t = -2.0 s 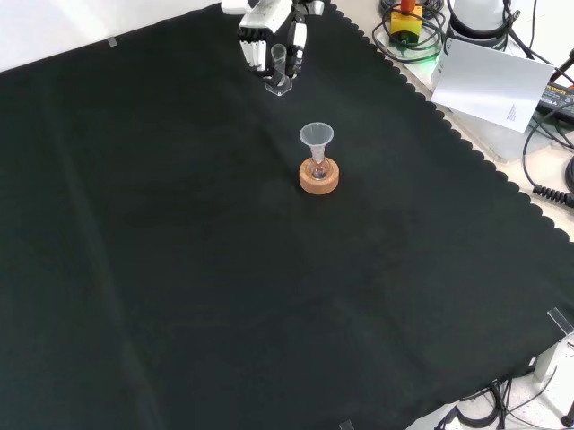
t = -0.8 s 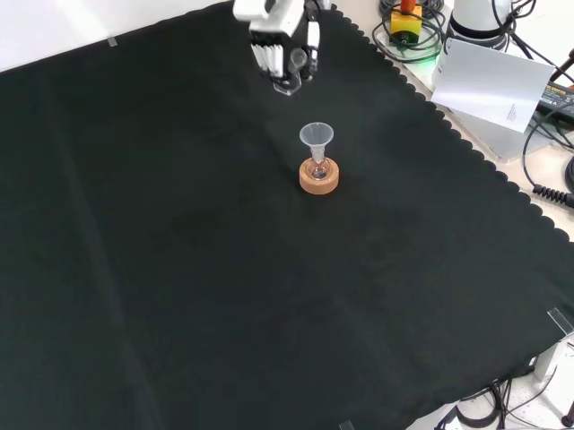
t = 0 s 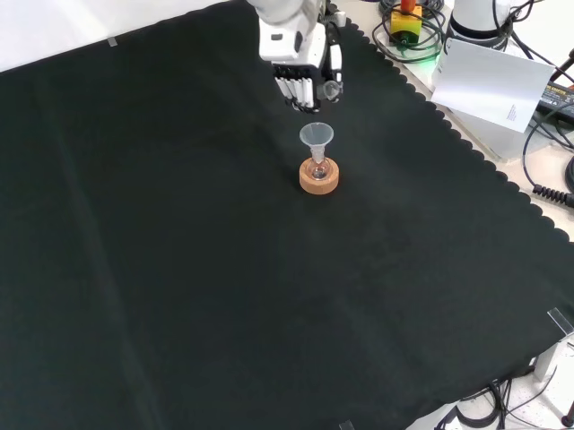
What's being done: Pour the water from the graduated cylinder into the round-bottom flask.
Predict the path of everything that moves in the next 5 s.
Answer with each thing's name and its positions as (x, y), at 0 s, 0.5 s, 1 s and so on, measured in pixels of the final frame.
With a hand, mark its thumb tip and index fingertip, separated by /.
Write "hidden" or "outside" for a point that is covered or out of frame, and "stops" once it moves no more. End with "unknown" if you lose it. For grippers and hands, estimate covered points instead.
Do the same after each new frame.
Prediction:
clear graduated cylinder: (318, 91) (306, 79) (309, 78) (313, 82) (313, 87) stops
white five-fingered robot hand: (334, 97)/(315, 106) (323, 86)/(303, 94) (327, 85)/(308, 96) (330, 87)/(310, 101) (329, 89)/(309, 106) stops

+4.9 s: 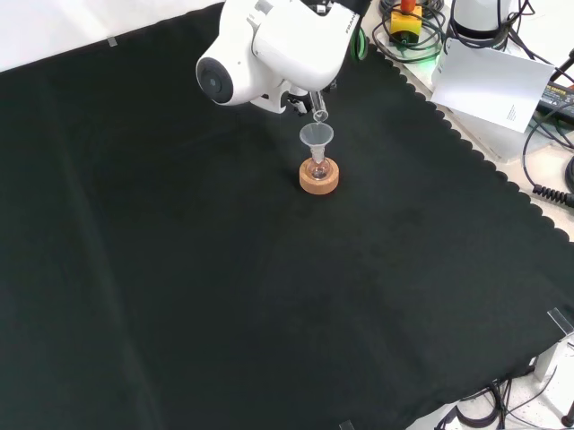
clear graduated cylinder: (314, 90) (317, 91) (317, 91) (316, 90) (316, 90) (315, 91) (314, 91) (306, 82) (295, 72) (278, 74) (263, 77)
white five-fingered robot hand: (326, 87)/(309, 107) (329, 88)/(312, 107) (328, 87)/(311, 107) (328, 87)/(310, 107) (327, 87)/(310, 107) (327, 87)/(310, 107) (326, 88)/(309, 107) (319, 77)/(300, 96) (312, 75)/(291, 89) (292, 78)/(272, 85) (276, 80)/(257, 83)

